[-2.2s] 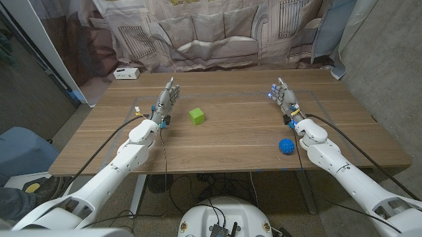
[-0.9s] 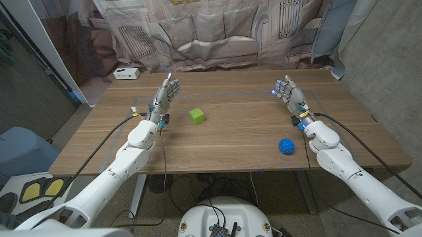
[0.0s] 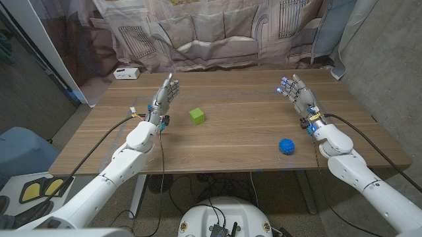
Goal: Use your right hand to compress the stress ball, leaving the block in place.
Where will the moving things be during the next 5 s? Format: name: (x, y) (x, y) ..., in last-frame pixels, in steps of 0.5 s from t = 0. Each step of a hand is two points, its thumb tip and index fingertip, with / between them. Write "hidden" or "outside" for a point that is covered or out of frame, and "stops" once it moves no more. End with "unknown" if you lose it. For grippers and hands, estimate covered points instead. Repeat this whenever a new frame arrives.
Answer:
left robot hand: (171, 74)/(177, 81) (169, 72)/(176, 79) (169, 71)/(176, 78) (170, 70)/(177, 77) (172, 70)/(178, 77) (172, 69)/(178, 76) (175, 67)/(180, 75) (177, 66)/(183, 73) (179, 64)/(185, 72) (181, 62)/(187, 70) (182, 59)/(188, 66)
right robot hand: (294, 74)/(284, 78) (295, 76)/(285, 80) (297, 79)/(287, 81) (300, 81)/(290, 83) (303, 83)/(293, 85) (305, 85)/(295, 87) (307, 89)/(298, 90) (308, 94)/(300, 94) (309, 99)/(301, 98) (309, 104)/(302, 102) (309, 108)/(303, 106)

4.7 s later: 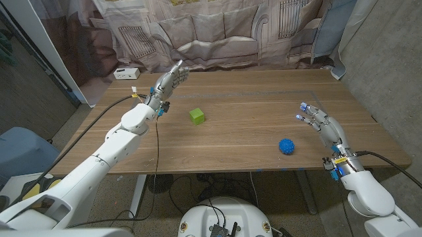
left robot hand: (181, 61)/(188, 68) (183, 57)/(188, 65) (183, 55)/(188, 62) (182, 56)/(187, 63) (180, 57)/(185, 64) (178, 58)/(184, 64) (177, 58)/(183, 64) (176, 58)/(182, 64) stops
right robot hand: (309, 106)/(303, 104) (308, 109)/(304, 107) (307, 113)/(303, 111) (298, 124)/(302, 114) (292, 130)/(299, 116) (287, 133)/(296, 115) (282, 135)/(294, 114) (281, 138)/(292, 115) (280, 141)/(290, 116) (280, 144)/(288, 119) (280, 147)/(285, 122)

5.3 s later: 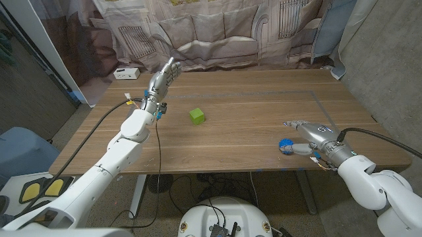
right robot hand: (280, 149)/(284, 123) (282, 150)/(285, 126) (282, 151)/(284, 129) (282, 151)/(282, 130) (282, 152)/(280, 132) (282, 153)/(278, 133) (280, 153)/(277, 134) (279, 154)/(276, 136) stops

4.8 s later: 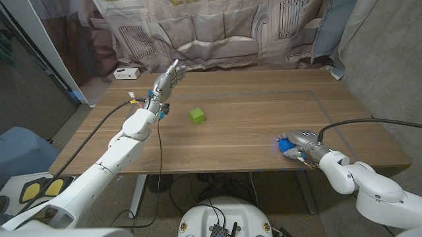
blue spiky stress ball: (286, 145) (287, 143) (288, 138) (290, 131) (293, 125) (295, 118) (298, 110) (301, 101) (301, 99) stops
left robot hand: (177, 60)/(184, 67) (176, 61)/(183, 68) (176, 61)/(183, 68) (177, 59)/(183, 66) (177, 58)/(184, 65) (179, 57)/(185, 64) (181, 57)/(188, 63) (184, 55)/(190, 61) (186, 54)/(191, 61) stops
right robot hand: (283, 153)/(278, 139) (285, 151)/(280, 137) (286, 146)/(280, 132) (287, 139)/(283, 125) (289, 132)/(285, 118) (291, 125)/(288, 110) (293, 117)/(291, 101) (296, 108)/(294, 93) (298, 105)/(294, 90) stops

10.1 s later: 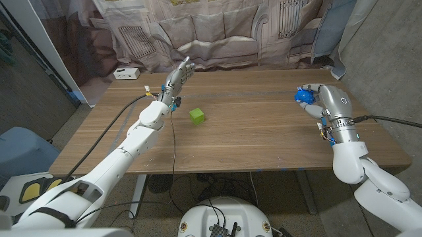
blue spiky stress ball: (304, 97) (304, 96) (305, 95) (307, 94) (309, 94) (309, 95) (308, 98) (307, 101) (307, 105) (307, 110) (307, 115)
right robot hand: (297, 101)/(298, 88) (297, 101)/(298, 87) (297, 100)/(299, 86) (298, 98)/(301, 84) (300, 98)/(303, 84) (300, 100)/(303, 85) (300, 103)/(302, 88) (299, 107)/(301, 92) (299, 111)/(300, 96) (299, 116)/(300, 101) (300, 120)/(301, 107)

